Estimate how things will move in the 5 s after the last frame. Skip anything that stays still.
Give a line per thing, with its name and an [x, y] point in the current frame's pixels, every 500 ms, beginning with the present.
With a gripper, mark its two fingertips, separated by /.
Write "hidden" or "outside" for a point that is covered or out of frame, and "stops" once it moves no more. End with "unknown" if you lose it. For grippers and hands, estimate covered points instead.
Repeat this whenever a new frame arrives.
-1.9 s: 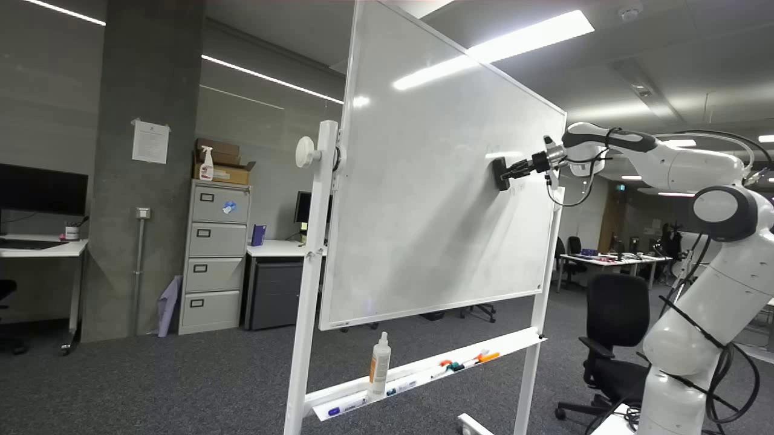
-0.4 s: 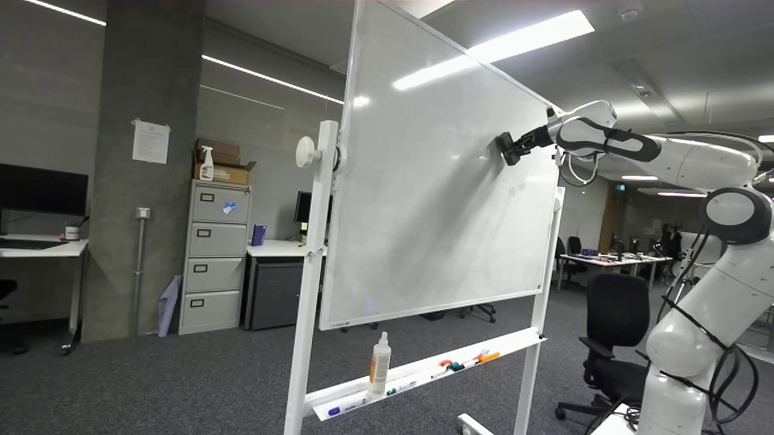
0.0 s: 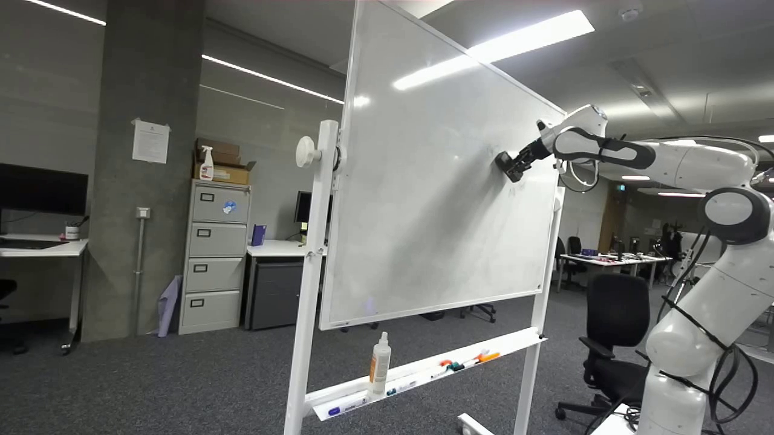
black whiteboard eraser: [508, 167] [515, 188] [513, 188] [509, 179] [506, 169] [518, 181] [518, 191] [509, 176] [503, 166] [505, 163] [514, 165]
gripper: [510, 164]/[508, 172] [518, 187]/[517, 195] [515, 185]/[515, 194] [507, 168]/[506, 178] [507, 163]/[505, 172] [521, 178]/[519, 187] [522, 189]/[520, 198] [512, 175]/[510, 184] [504, 157]/[503, 167] [507, 161]/[505, 170] [518, 164]/[516, 172]

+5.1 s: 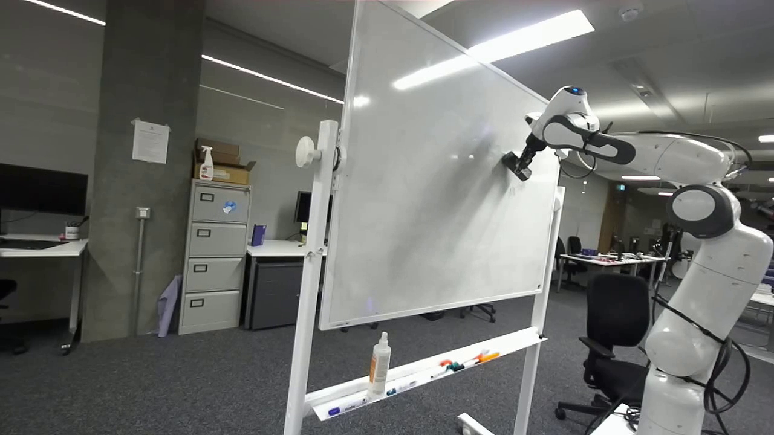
black whiteboard eraser: [516, 166] [510, 158] [497, 158] [499, 171] [502, 162] [501, 155] [499, 149] [497, 143] [480, 138] [481, 135] [485, 132]
gripper: [519, 164]/[517, 172] [512, 156]/[510, 164] [500, 156]/[498, 165] [502, 169]/[501, 177] [504, 162]/[503, 171] [505, 144]/[502, 155] [506, 140]/[504, 152] [500, 139]/[498, 151] [481, 133]/[479, 144] [476, 135]/[476, 146] [494, 117]/[492, 128]

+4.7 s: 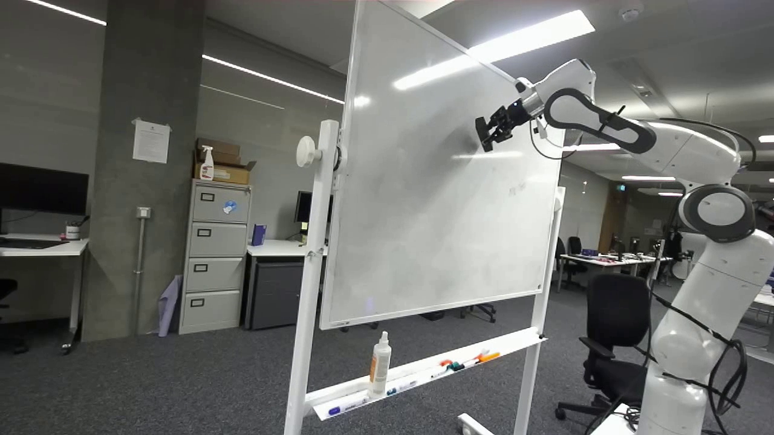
black whiteboard eraser: [484, 134] [485, 131] [483, 136] [488, 145] [497, 151] [500, 157] [498, 164] [496, 170] [506, 168] [523, 177] [543, 194]
gripper: [482, 132]/[483, 143] [494, 116]/[491, 127] [486, 134]/[481, 143] [488, 148]/[483, 156] [503, 152]/[498, 159] [497, 158]/[493, 166] [488, 170]/[486, 178] [495, 171]/[492, 179] [510, 166]/[506, 175] [521, 170]/[517, 179] [548, 192]/[544, 200]

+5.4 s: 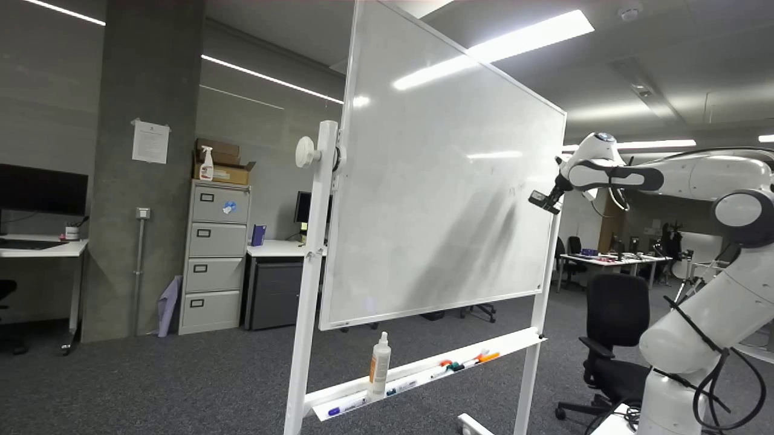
black whiteboard eraser: [544, 202] [530, 206] [525, 202] [523, 196] [525, 202] [527, 204] [525, 189] [523, 180] [521, 182] stops
gripper: [548, 200]/[545, 208] [534, 205]/[531, 212] [528, 199]/[525, 207] [526, 194]/[522, 202] [528, 200]/[524, 208] [531, 204]/[527, 212] [528, 188]/[524, 196] [523, 178]/[519, 186] [524, 177]/[521, 184] [521, 180]/[520, 187] [517, 188]/[516, 195]

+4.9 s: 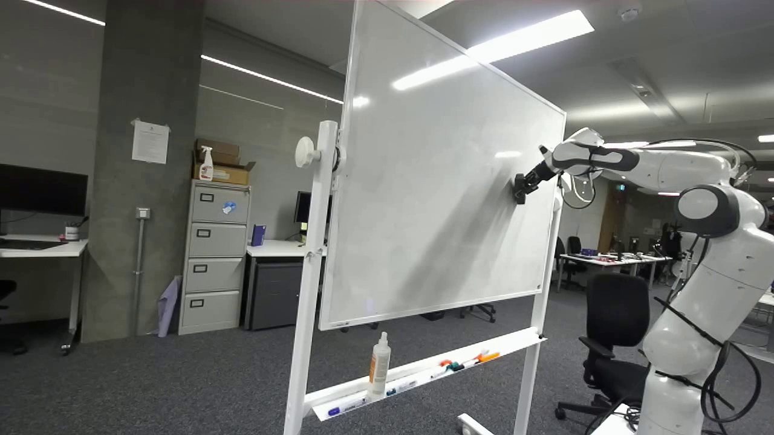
black whiteboard eraser: [519, 188] [520, 182] [522, 176] [522, 173] [521, 178] [516, 182] [510, 188] [509, 191] [515, 187] [525, 176] [522, 177]
gripper: [518, 188]/[517, 195] [517, 180]/[515, 188] [522, 172]/[518, 181] [525, 169]/[520, 177] [524, 175]/[518, 183] [518, 180]/[513, 187] [512, 187]/[507, 194] [510, 191]/[506, 199] [518, 185]/[512, 192] [530, 174]/[522, 180] [530, 172]/[522, 178]

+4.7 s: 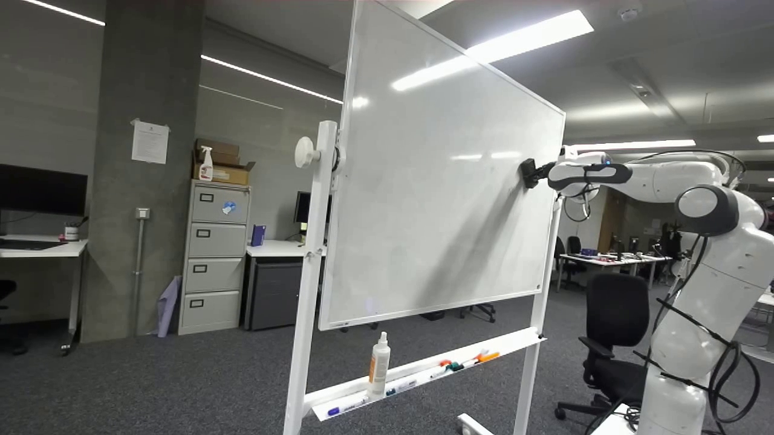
black whiteboard eraser: [528, 173] [519, 180] [511, 188] [507, 200] [517, 215] [547, 227] [578, 239] [582, 239] [578, 254] [581, 264] [587, 271]
gripper: [532, 171]/[524, 177] [526, 175]/[518, 181] [513, 185]/[507, 192] [507, 199]/[503, 206] [510, 214]/[512, 221] [547, 219]/[552, 222] [581, 245]/[585, 246] [579, 244]/[583, 245] [581, 254]/[585, 255] [604, 285]/[607, 286] [593, 280]/[591, 282]

